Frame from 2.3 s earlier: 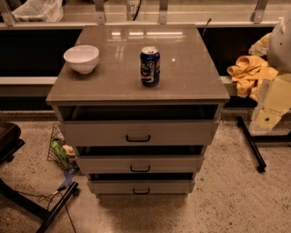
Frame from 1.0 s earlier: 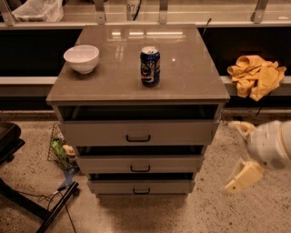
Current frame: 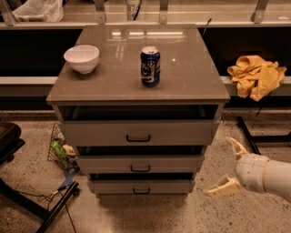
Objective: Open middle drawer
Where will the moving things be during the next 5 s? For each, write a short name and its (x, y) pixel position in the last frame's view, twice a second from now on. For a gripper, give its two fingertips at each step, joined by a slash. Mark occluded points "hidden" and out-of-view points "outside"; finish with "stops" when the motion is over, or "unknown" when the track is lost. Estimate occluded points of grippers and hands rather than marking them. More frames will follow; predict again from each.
robot gripper: (227, 139)/(205, 193) (212, 148)/(188, 198) (197, 157)/(171, 203) (181, 162)/(157, 205) (168, 157)/(147, 201) (167, 154)/(147, 196) (170, 149)/(150, 187) (173, 146)/(154, 179) (176, 146)/(158, 180) (179, 146)/(161, 180) (182, 145)/(166, 181)

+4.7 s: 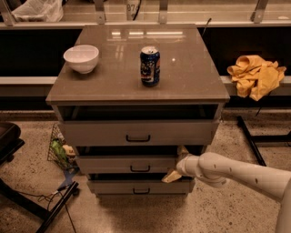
gray drawer with black handle: (140, 161) (140, 161) (140, 161) (140, 161) (140, 161) (140, 161) (140, 161) (139, 165) (140, 167) stops
robot gripper: (180, 146)/(162, 181) (183, 145)/(168, 181) (187, 145)/(173, 181) (177, 147)/(168, 178) (168, 150)/(165, 170) (166, 152)/(164, 162) (165, 152)/(164, 162) (167, 159)/(165, 170) (169, 164)/(166, 175) stops

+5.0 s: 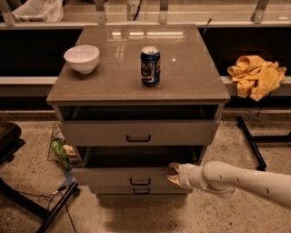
robot gripper: (169, 165)/(167, 176) (169, 165)/(167, 176) (169, 165)/(167, 176) (169, 165)/(167, 176) (171, 164)/(167, 182) (173, 160)/(167, 191) (177, 153)/(168, 198) (175, 158)/(167, 194) (175, 163)/(169, 185) (174, 169)/(171, 184) (175, 170)/(171, 185)

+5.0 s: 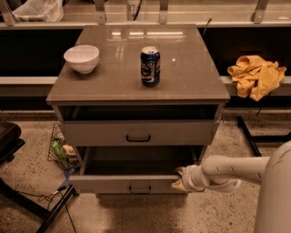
gray drawer with black handle: (140, 171) (139, 172) (139, 172) (139, 173) (139, 173) (139, 174) (139, 176) (139, 177) (139, 179) (139, 181) (139, 183)
robot gripper: (175, 170)/(171, 185) (175, 172)/(172, 186) (176, 173)/(172, 188) (177, 174)/(173, 192) (179, 172)/(172, 200) (178, 177)/(174, 195) (178, 181)/(176, 195) (178, 183)/(176, 198) (179, 187)/(178, 201) (181, 191)/(180, 206) (183, 195)/(182, 210)

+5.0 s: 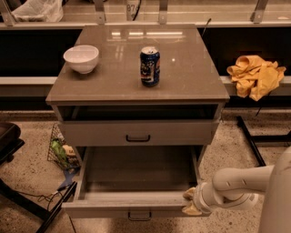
robot gripper: (183, 195)/(182, 210) (185, 195)/(184, 209) (186, 196)/(185, 207) (189, 195)/(188, 205) (194, 194)/(193, 201) (196, 191)/(195, 197) (191, 186)/(191, 191) (177, 184)/(176, 188) (173, 185)/(172, 189) (169, 186)/(168, 190) (170, 194)/(169, 199)

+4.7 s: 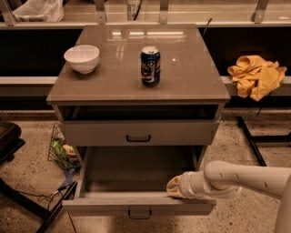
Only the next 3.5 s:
gray drawer with black handle: (139, 182) (139, 188) (139, 193) (139, 193) (139, 193) (139, 193) (139, 195) (139, 198)
robot gripper: (167, 186)/(167, 190) (171, 198)/(171, 203) (176, 210)/(175, 215) (173, 204)/(172, 209) (168, 188)/(167, 193) (168, 197)/(168, 201) (170, 206)/(169, 211) (172, 213)/(171, 218)

